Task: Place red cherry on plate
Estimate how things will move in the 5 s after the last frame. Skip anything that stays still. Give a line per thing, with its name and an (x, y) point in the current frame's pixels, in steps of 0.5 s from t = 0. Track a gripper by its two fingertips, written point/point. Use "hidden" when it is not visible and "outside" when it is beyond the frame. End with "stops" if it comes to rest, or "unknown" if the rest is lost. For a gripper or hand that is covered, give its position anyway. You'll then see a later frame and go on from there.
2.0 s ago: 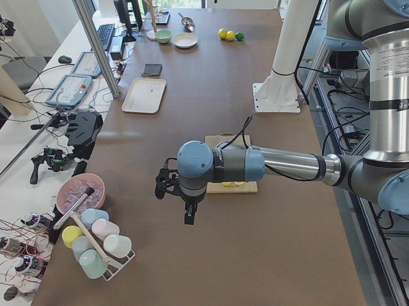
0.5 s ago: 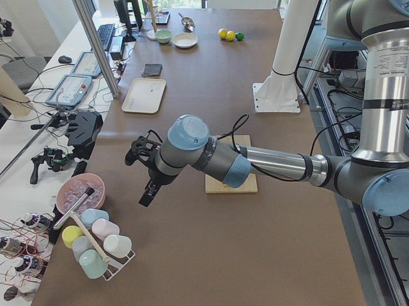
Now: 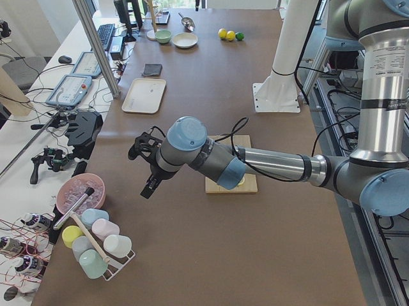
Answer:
cream round plate: (185, 40) (185, 40) (185, 40) (186, 41) (187, 43) (183, 49) (180, 58) (185, 74) (195, 86) (199, 91) (197, 92)
robot's right gripper: (197, 13)/(197, 10) (191, 28)/(192, 24) (190, 36)/(192, 32) (190, 38)/(191, 35) (190, 37)/(191, 37) (187, 37)/(187, 37) (186, 55)/(186, 55) (197, 73)/(197, 73) (207, 83)/(207, 83) (205, 83)/(205, 83) (201, 82)/(203, 80)

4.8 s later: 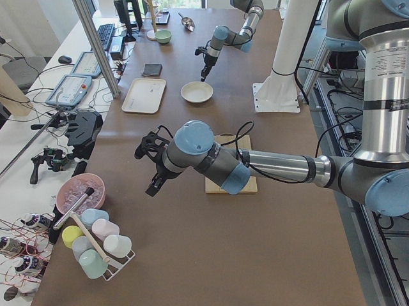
pair of dark red cherries: hidden hidden (228, 157) (228, 157) (228, 157) (228, 157) (228, 157) (227, 156) (225, 148) (222, 140) (215, 124)
robot's left gripper: (151, 190)/(164, 170) (159, 185)/(170, 163) (187, 161)/(192, 140) (201, 154)/(204, 136) (213, 158)/(215, 143) (219, 157)/(221, 147) (222, 158)/(223, 149) (225, 159)/(226, 152) (225, 156)/(225, 154) (222, 147)/(222, 145) (213, 123)/(213, 122)
robot's right gripper: (203, 83)/(203, 82) (196, 75)/(200, 71) (184, 46)/(186, 42) (184, 16)/(184, 12) (190, 6)/(189, 1) (191, 6)/(190, 0) stops

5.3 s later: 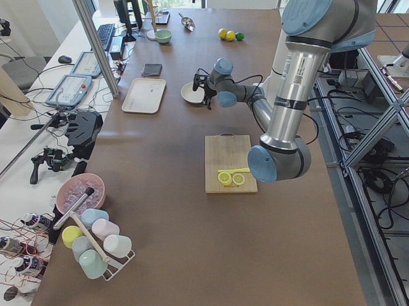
pair of dark red cherries: (208, 106) (201, 101) (194, 97) stops
robot's left gripper: (204, 104)/(204, 103) (196, 88)/(196, 87) (192, 86)/(192, 79) (188, 92)/(188, 80) (174, 108)/(178, 97) (166, 133)/(170, 119) (162, 178)/(168, 158) (178, 211)/(181, 189) (193, 227)/(192, 204) (196, 238)/(196, 214) (192, 235)/(193, 211)
robot's right gripper: (194, 5)/(194, 0) (196, 6)/(196, 1) (198, 6)/(198, 1) (201, 8)/(201, 3) (202, 9)/(203, 4) stops

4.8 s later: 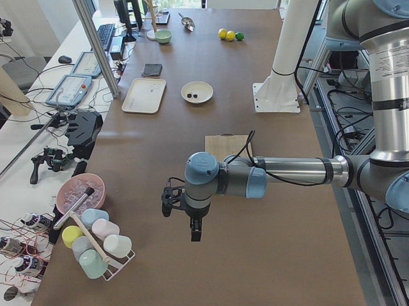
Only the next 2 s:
robot's left gripper: (193, 237)/(194, 213) (195, 228)/(196, 205) (198, 225)/(199, 202) (197, 224)/(198, 201) (196, 220)/(197, 197)

